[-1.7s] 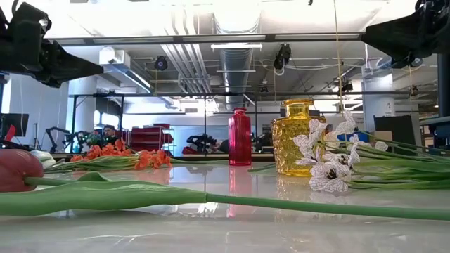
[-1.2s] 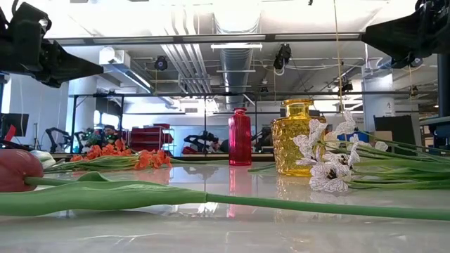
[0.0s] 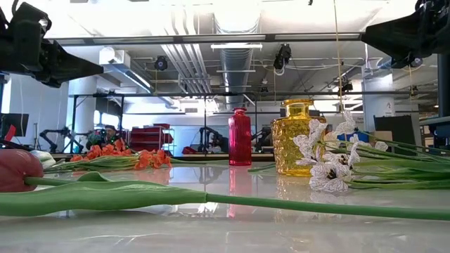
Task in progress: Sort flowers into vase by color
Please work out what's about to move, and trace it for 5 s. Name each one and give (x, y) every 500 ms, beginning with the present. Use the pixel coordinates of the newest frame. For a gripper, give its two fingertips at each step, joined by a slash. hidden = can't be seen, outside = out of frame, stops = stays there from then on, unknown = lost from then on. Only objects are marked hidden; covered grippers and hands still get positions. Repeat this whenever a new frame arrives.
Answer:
white flower bunch: (376, 163) (376, 163) (376, 163) (376, 163) (376, 163) (376, 157) (378, 162) (378, 162) (377, 122) (330, 54) (276, 3)
robot's left gripper: (102, 70)/(102, 70) (101, 40)/(101, 40) (101, 47)/(101, 47) (103, 47)/(103, 47) (106, 49)/(106, 49) (107, 50)/(107, 50) (107, 50)/(107, 50) (107, 50)/(107, 50) (108, 52)/(108, 52) stops
robot's right gripper: (365, 34)/(361, 39) (366, 26)/(361, 39) (377, 34)/(370, 51) (426, 101)/(423, 107) (445, 115)/(426, 124) outside/(438, 178) outside/(438, 157) outside outside outside outside

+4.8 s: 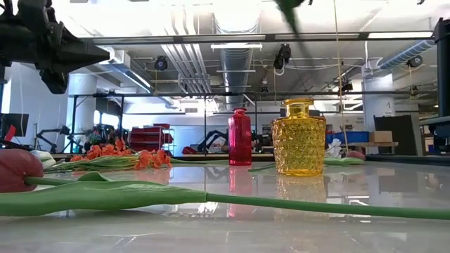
white flower bunch: (285, 3) (262, 4) (245, 6) (249, 20) (247, 42) (243, 60) (240, 77) (241, 84) stops
robot's left gripper: (109, 55)/(109, 55) (108, 38)/(108, 38) (104, 14)/(104, 14) (106, 9)/(106, 9) (107, 10)/(107, 10) (107, 11)/(107, 11) (110, 15)/(110, 15) (111, 21)/(111, 21) (113, 27)/(113, 27) (115, 30)/(115, 30) (117, 32)/(117, 32)
robot's right gripper: outside outside outside (247, 27)/(248, 28) (240, 46)/(241, 46) (238, 56)/(239, 56) (236, 65)/(244, 71) (252, 68)/(264, 79) (273, 77)/(284, 90) (284, 65)/(290, 76) (298, 25)/(297, 45)

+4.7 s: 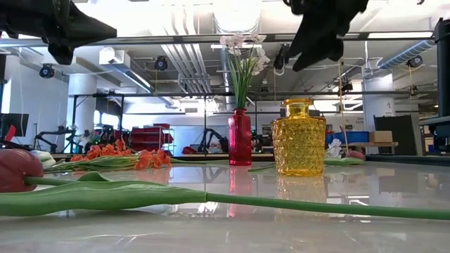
red tulip: (155, 195) (155, 195) (155, 195) (155, 195) (154, 194) (149, 194) (184, 91) (223, 22) (249, 20) (274, 18) (296, 18)
robot's left gripper: (116, 32)/(116, 32) (118, 30)/(118, 30) outside outside outside outside outside outside outside outside outside
robot's right gripper: (291, 52)/(294, 66) (297, 5)/(292, 31) outside/(262, 15) (226, 14)/(227, 66) (183, 168)/(200, 163) (175, 203)/(181, 198) (171, 103)/(171, 103) outside outside outside outside

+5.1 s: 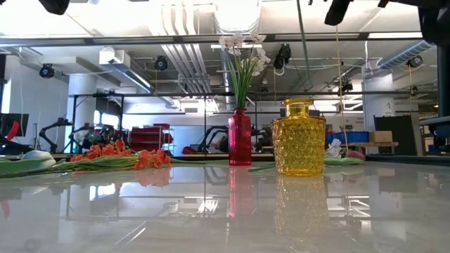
red tulip: (300, 18) (292, 18) (287, 21) (283, 24) (266, 48) stops
robot's left gripper: outside outside outside outside outside (125, 14)/(125, 14) (106, 97)/(106, 97) (93, 122)/(97, 118) (63, 144)/(77, 143) (53, 160)/(68, 165) (61, 173)/(75, 176)
robot's right gripper: outside outside outside outside (268, 4)/(271, 13) (282, 7)/(288, 20) (288, 22)/(294, 39) (291, 13)/(294, 30) (293, 15)/(295, 32) (293, 14)/(295, 31) (293, 11)/(294, 30)

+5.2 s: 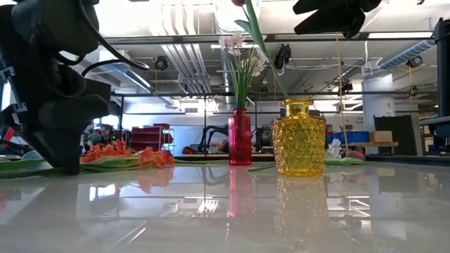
orange flower bunch: (110, 164) (115, 163) (131, 83) (159, 18) hidden hidden hidden hidden hidden hidden (309, 11)
robot's left gripper: (65, 173)/(72, 175) (67, 168)/(67, 168) (82, 71)/(82, 71) outside outside outside outside outside outside outside outside
robot's right gripper: (294, 11)/(294, 30) (294, 13)/(295, 30) (297, 9)/(297, 27) (297, 8)/(297, 27) outside/(293, 15) outside outside outside outside outside outside

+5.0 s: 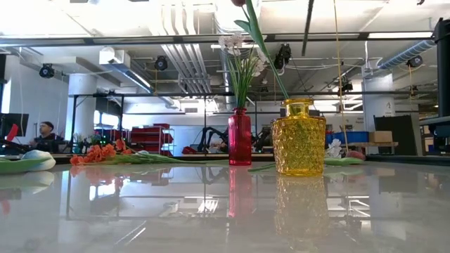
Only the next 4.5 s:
orange flower bunch: (309, 11) (304, 21) (302, 33) (300, 46) (296, 56) (289, 57) (277, 64) stops
robot's left gripper: outside outside outside outside outside outside (101, 66)/(107, 54) (11, 110)/(19, 110) outside/(1, 148) outside
robot's right gripper: outside outside (284, 10)/(284, 10) (284, 12)/(286, 19) (298, 19)/(301, 36) outside/(322, 17) outside/(331, 7) stops

